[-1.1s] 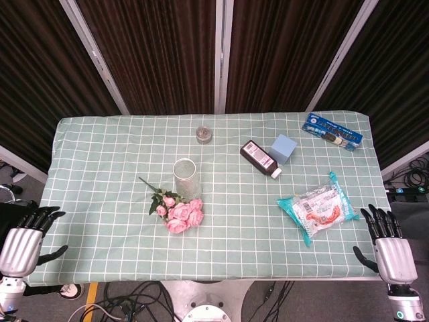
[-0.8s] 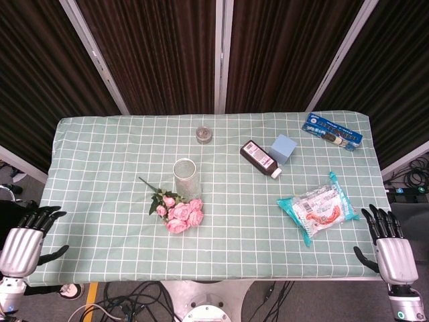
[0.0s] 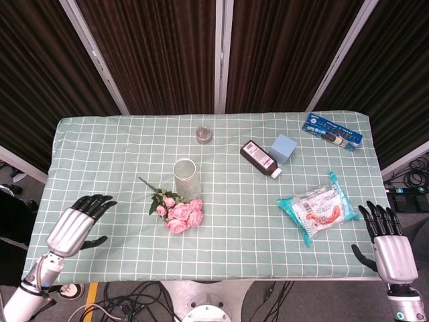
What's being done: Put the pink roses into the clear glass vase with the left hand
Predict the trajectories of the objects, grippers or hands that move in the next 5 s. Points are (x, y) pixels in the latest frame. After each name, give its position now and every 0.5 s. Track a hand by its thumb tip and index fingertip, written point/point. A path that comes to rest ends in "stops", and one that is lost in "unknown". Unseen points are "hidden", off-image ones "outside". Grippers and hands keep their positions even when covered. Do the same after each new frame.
pink rose bouquet: (176, 210) (176, 210) (176, 210) (177, 210) (177, 210) (174, 215) (162, 217) (138, 199) (83, 149) (68, 124) (129, 129)
left robot hand: (106, 237)/(116, 203) (133, 232)/(151, 193) (147, 227)/(166, 190) (159, 227)/(179, 192) (163, 226)/(182, 195) (162, 227)/(179, 201) (151, 221)/(166, 203) (127, 208)/(139, 186) (74, 174)/(79, 140) (80, 153)/(74, 130) (137, 156)/(130, 138)
right robot hand: (353, 246)/(360, 207) (357, 248)/(365, 209) (358, 248)/(366, 209) (360, 248)/(369, 209) (362, 248)/(371, 209) (364, 248)/(374, 209) (365, 247)/(375, 208) (366, 247)/(377, 207) (361, 248)/(371, 208) stops

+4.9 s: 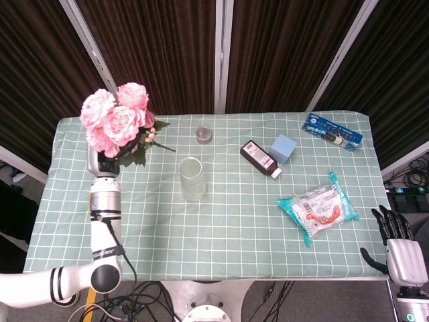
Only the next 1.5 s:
pink rose bouquet: (122, 124) (156, 147) (189, 158) (201, 157)
left robot hand: (131, 152)/(124, 134) (158, 170)/(154, 151) (169, 170)/(152, 136) (138, 171)/(107, 125)

